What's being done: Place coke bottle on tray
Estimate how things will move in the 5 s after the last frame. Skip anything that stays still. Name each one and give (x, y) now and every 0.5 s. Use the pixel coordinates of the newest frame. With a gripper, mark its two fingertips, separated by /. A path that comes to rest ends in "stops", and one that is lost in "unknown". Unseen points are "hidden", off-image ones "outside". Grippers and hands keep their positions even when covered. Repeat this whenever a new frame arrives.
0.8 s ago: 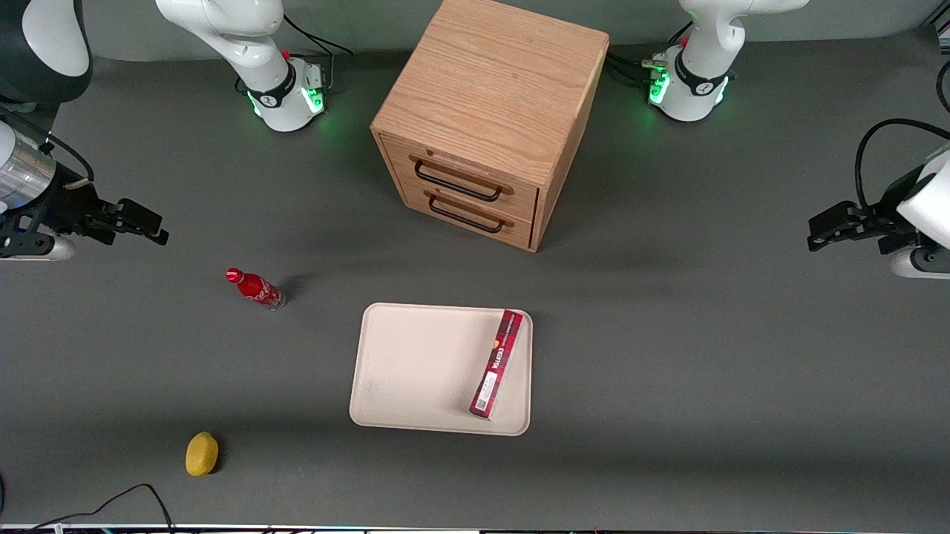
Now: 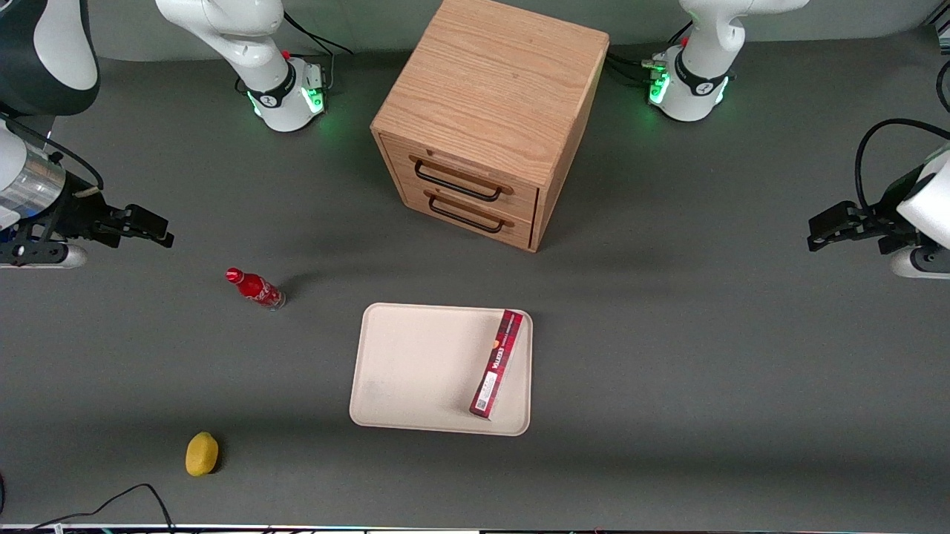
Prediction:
red coke bottle: (257, 289) (257, 289) (257, 289) (257, 289) (257, 289) (257, 289) (225, 261) (243, 284) (273, 318) (319, 361) (359, 389)
gripper: (121, 243)/(170, 243) (140, 242)/(188, 241) (186, 265)/(230, 263) (205, 277)/(246, 274) (219, 277)/(254, 275) (233, 278)/(246, 277) (202, 253)/(218, 252) (133, 211)/(152, 209) (228, 299)/(245, 297) (303, 365)/(320, 364) (339, 381)/(355, 380)

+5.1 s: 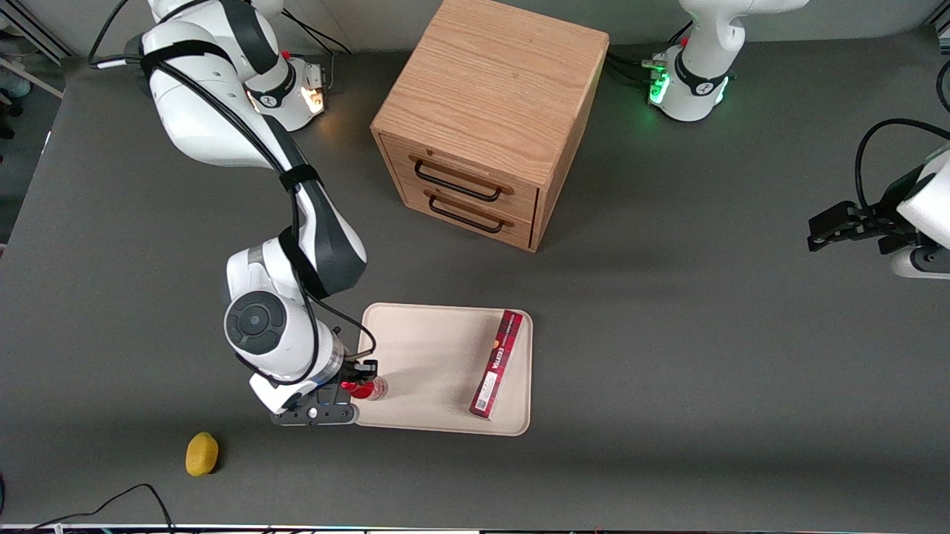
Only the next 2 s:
gripper: (346, 380)/(362, 380) (346, 385)/(372, 384) (270, 335)/(319, 337) (132, 228)/(184, 232) (103, 214)/(156, 219)

